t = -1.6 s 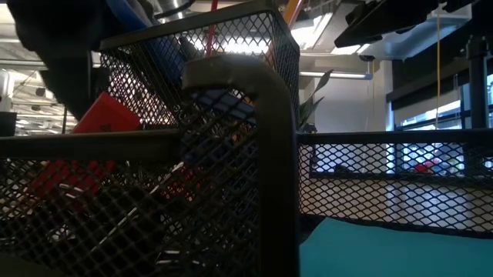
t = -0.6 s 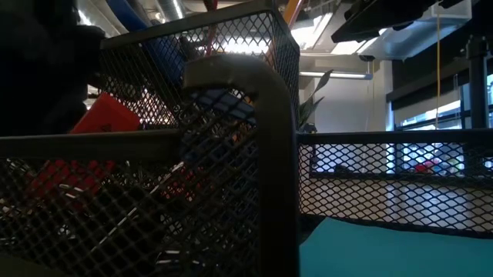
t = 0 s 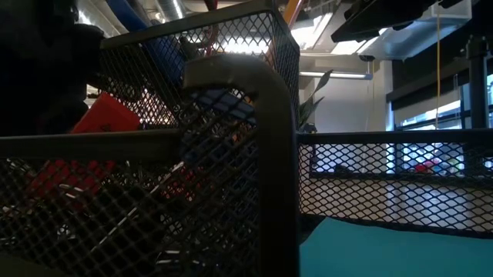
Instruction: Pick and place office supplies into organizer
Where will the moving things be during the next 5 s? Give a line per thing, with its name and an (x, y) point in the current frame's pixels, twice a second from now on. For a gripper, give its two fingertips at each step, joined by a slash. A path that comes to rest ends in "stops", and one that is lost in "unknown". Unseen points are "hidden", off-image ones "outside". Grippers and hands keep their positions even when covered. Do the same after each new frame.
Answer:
black mesh desk organizer: (235, 165) (229, 158) (223, 151) (221, 152) (226, 168) stops
robot's left gripper: (35, 203)/(16, 206) (42, 212)/(34, 215) (67, 207)/(66, 207) (65, 193)/(64, 193) (58, 174)/(58, 174) (37, 109)/(37, 109) (64, 134)/(63, 134) (87, 160)/(81, 157) (77, 181)/(61, 179) (77, 210)/(63, 215) (59, 218)/(47, 222)
robot's right gripper: (347, 31)/(334, 39) (347, 31)/(334, 39) (347, 31)/(334, 39) (347, 31)/(334, 40) (347, 31)/(334, 40) (347, 30)/(334, 40) (347, 30)/(334, 40) (346, 30)/(333, 39) (345, 28)/(332, 37) (336, 31)/(325, 39) (335, 32)/(325, 40)

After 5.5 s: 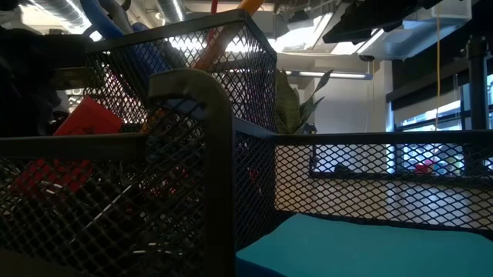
robot's left gripper: (51, 221)/(40, 224) (60, 219)/(60, 220) (90, 209)/(90, 210) (109, 205)/(109, 205) (114, 205)/(114, 205) stops
robot's right gripper: (335, 32)/(325, 40) (335, 31)/(325, 41) (320, 58)/(311, 71) (359, 58)/(340, 71) (358, 57)/(337, 70) (296, 142)/(289, 145) (284, 174)/(279, 176) (270, 194)/(266, 193) stops

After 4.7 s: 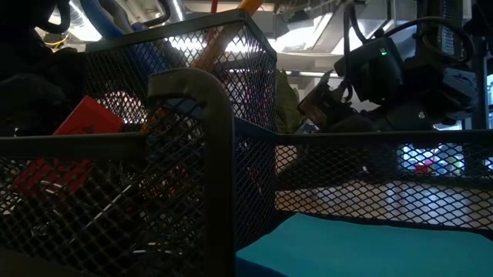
orange pencil: hidden hidden hidden (252, 51) (234, 19) (258, 23) (224, 19) (190, 15) (233, 41) (233, 54) (229, 62)
robot's left gripper: (112, 207)/(111, 207) (112, 193)/(109, 195) (89, 126)/(79, 121) (88, 119)/(77, 113) (94, 117)/(84, 112) (101, 114)/(93, 110) (105, 117)/(98, 113) (105, 127)/(98, 126) stops
robot's right gripper: (267, 190)/(265, 189) (266, 187)/(265, 187) (277, 134)/(277, 134) (324, 21)/(322, 22) outside outside outside outside outside outside outside

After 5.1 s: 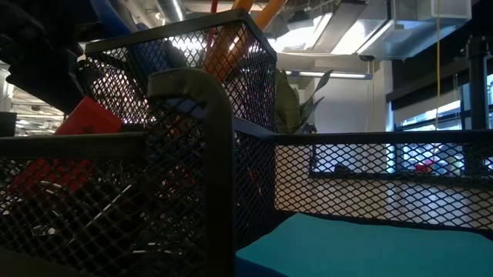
black mesh desk organizer: (227, 171) (227, 171) (227, 171) (227, 171) (227, 171) (227, 171) (227, 171) (238, 168) (239, 170) stops
orange pencil: (229, 63) (230, 65) (211, 68) (211, 68) (211, 68) (211, 68) (211, 68) (221, 83) (232, 88) (236, 88) (236, 88)
robot's left gripper: (105, 127)/(98, 126) (105, 127)/(98, 126) (105, 127)/(98, 126) (105, 126)/(97, 126) (105, 126)/(98, 126) (106, 126)/(99, 126) (106, 126)/(99, 126) (106, 126)/(99, 126) (106, 126)/(99, 126) (106, 126)/(99, 126) (128, 110)/(124, 109)
robot's right gripper: outside outside outside outside outside (490, 47)/(424, 105) (465, 98)/(419, 137) (462, 124)/(421, 153) (416, 150)/(392, 165) (389, 157)/(371, 168) (404, 17)/(383, 41)

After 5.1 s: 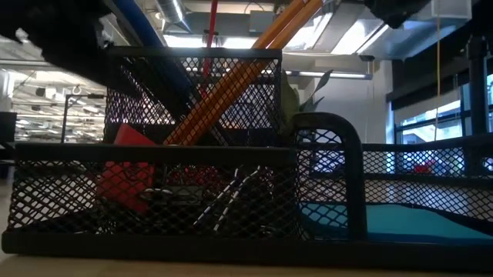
robot's left gripper: (139, 98)/(135, 96) (158, 23)/(150, 13) (126, 36)/(116, 26) (121, 44)/(112, 35) (122, 65)/(114, 58) (127, 71)/(121, 66) stops
robot's right gripper: outside/(376, 20) (405, 11)/(385, 27) (412, 51)/(394, 62) (426, 46)/(406, 57) (415, 56)/(399, 63) stops

